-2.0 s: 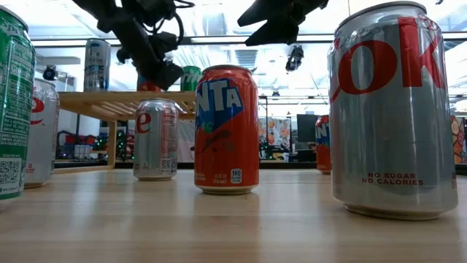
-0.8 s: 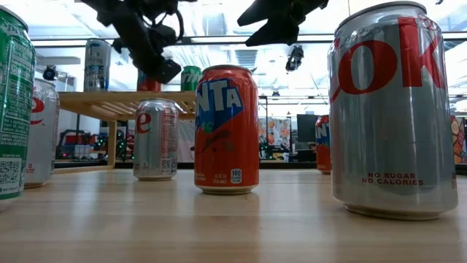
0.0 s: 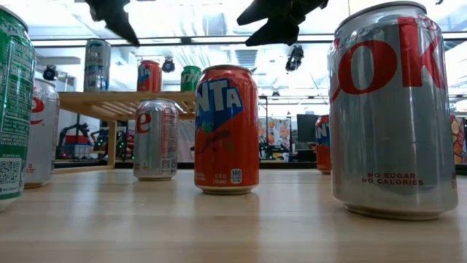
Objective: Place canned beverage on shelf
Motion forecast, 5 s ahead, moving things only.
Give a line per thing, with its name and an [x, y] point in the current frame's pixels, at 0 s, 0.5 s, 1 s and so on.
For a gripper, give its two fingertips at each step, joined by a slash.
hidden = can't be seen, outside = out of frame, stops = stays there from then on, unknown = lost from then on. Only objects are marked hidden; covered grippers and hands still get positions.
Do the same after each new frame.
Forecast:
robot's left gripper: [137, 46]/[137, 46] [146, 28]/[146, 28] [146, 50]/[146, 50] [147, 59]/[147, 59] [143, 59]/[143, 59] [140, 61]/[140, 61] [143, 60]/[143, 60] [144, 59]/[144, 59] [144, 58]/[144, 58] [147, 56]/[147, 56] [153, 52]/[153, 52]

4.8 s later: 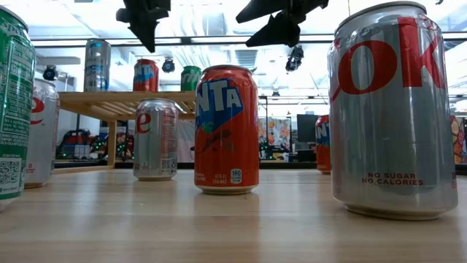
robot's left gripper: [150, 52]/[150, 52] [149, 53]/[149, 53] [137, 67]/[137, 67] [141, 70]/[141, 70] [143, 74]/[143, 74] [146, 73]/[146, 73] [145, 74]/[145, 74] [145, 72]/[145, 72] [154, 36]/[154, 36] [142, 46]/[142, 46] [143, 69]/[143, 69]

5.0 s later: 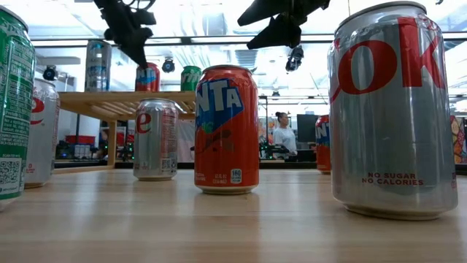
robot's left gripper: [143, 68]/[143, 68] [143, 74]/[143, 74] [146, 77]/[146, 77] [146, 75]/[146, 75] [156, 41]/[156, 41] outside outside outside outside outside outside
robot's right gripper: [240, 25]/[246, 47] [240, 25]/[246, 46] [240, 25]/[246, 46] [240, 25]/[246, 47] [241, 27]/[247, 49] [237, 22]/[244, 45] [233, 15]/[240, 39] [223, 26]/[231, 52] outside/[246, 25] [220, 5]/[229, 42] outside/[248, 33]

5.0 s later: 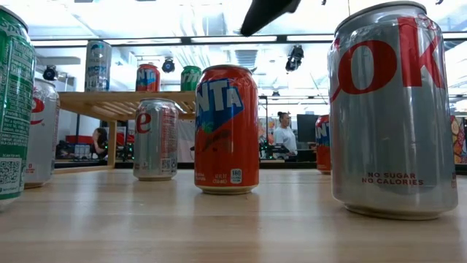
silver Diet Coke can: [390, 114] [390, 114] [390, 114] [390, 114] [390, 114] [390, 114] [390, 114] [392, 79] [363, 32] [299, 6] [255, 22]
robot's right gripper: outside/[253, 30] outside outside/[363, 5] outside/[367, 37] outside/[367, 48] outside/[348, 56] [407, 55]/[349, 92] [393, 61]/[357, 91] outside/[331, 5] outside [246, 5]/[252, 16]

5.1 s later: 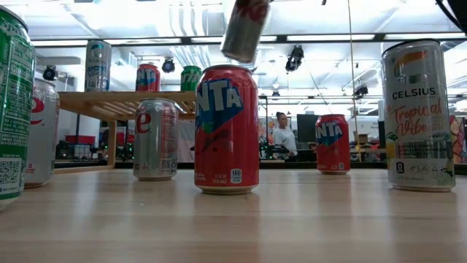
silver Diet Coke can: [246, 27] [220, 34] [231, 53] [229, 58] [229, 58] [228, 58] [226, 58] [222, 58] [222, 62] stops
robot's right gripper: [239, 10]/[246, 20] [215, 18]/[227, 30] [223, 38]/[235, 48] [221, 44]/[233, 53] [221, 44]/[233, 53] [221, 45]/[233, 54] [219, 44]/[232, 53] [214, 41]/[227, 51] [213, 48]/[226, 57] stops

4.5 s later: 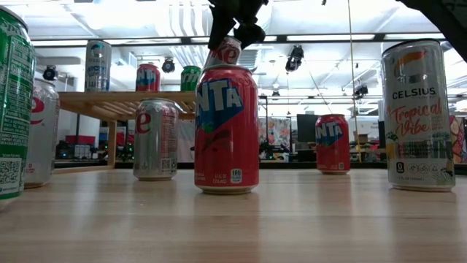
silver Diet Coke can: [220, 64] [219, 63] [218, 63] [214, 64] [209, 65] stops
robot's left gripper: outside outside outside outside outside outside [165, 19]/[165, 19] outside [184, 16]/[184, 16] [190, 29]/[190, 29] [189, 38]/[189, 38]
robot's right gripper: [212, 49]/[226, 59] [211, 49]/[224, 58] [209, 48]/[223, 58] [207, 47]/[222, 57] [205, 38]/[220, 49] outside/[228, 6] [214, 4]/[220, 13] [230, 19]/[234, 25] [233, 21]/[239, 28] [237, 38]/[244, 40] [237, 35]/[244, 39]

